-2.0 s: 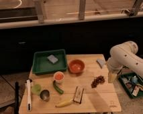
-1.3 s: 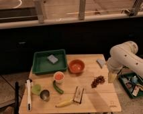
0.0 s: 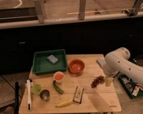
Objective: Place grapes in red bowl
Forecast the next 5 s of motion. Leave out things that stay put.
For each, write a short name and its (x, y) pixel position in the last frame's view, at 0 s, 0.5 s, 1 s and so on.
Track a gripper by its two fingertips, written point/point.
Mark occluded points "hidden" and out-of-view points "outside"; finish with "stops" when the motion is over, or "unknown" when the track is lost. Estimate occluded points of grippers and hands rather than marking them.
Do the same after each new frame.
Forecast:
robot's right gripper: (107, 86)/(102, 70) (106, 87)/(100, 72) (105, 88)/(99, 73) (104, 88)/(98, 74) (104, 88)/(98, 74) (104, 88)/(97, 75) (105, 88)/(97, 75) (104, 88)/(97, 75) (103, 88)/(96, 76) (103, 88)/(96, 77) (101, 87)/(96, 78)

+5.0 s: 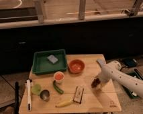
dark red grape bunch: (97, 82) (97, 83) (99, 81) (100, 79) (98, 76) (97, 73) (95, 71) (93, 69) (90, 69) (89, 69) (87, 69)
robot's right gripper: (101, 87)/(96, 78) (99, 85)/(97, 81) (99, 80)/(99, 79) (99, 77)/(99, 76) (98, 75)/(98, 74) (97, 72)/(96, 71) (96, 70)/(95, 69) (93, 68)/(92, 67) (91, 67)/(90, 67) (89, 68)/(89, 67) (88, 68)/(87, 68)

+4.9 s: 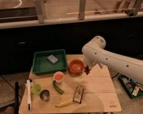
dark red grape bunch: (87, 69) (85, 70) (84, 71) (80, 72) (73, 73) (67, 74) (60, 74) (58, 74) (56, 73) (55, 71) (63, 65)
robot's right gripper: (88, 68)/(87, 67) (86, 69)/(85, 68) (82, 70)/(81, 70) (79, 71)/(78, 71) (74, 73)/(73, 73) (66, 74)/(65, 74) (60, 74)/(59, 74) (55, 74)/(54, 74) (52, 75)/(51, 75) (56, 70)/(55, 70) (65, 64)/(64, 64)

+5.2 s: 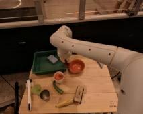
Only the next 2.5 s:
dark red grape bunch: (67, 63) (73, 62) (76, 62) (77, 62) (78, 63) (79, 63)
robot's right gripper: (68, 63)/(66, 62) (74, 61)/(73, 61) (75, 61)/(74, 61) (77, 62)/(76, 62) (80, 63)/(75, 62) (85, 64)/(72, 62)

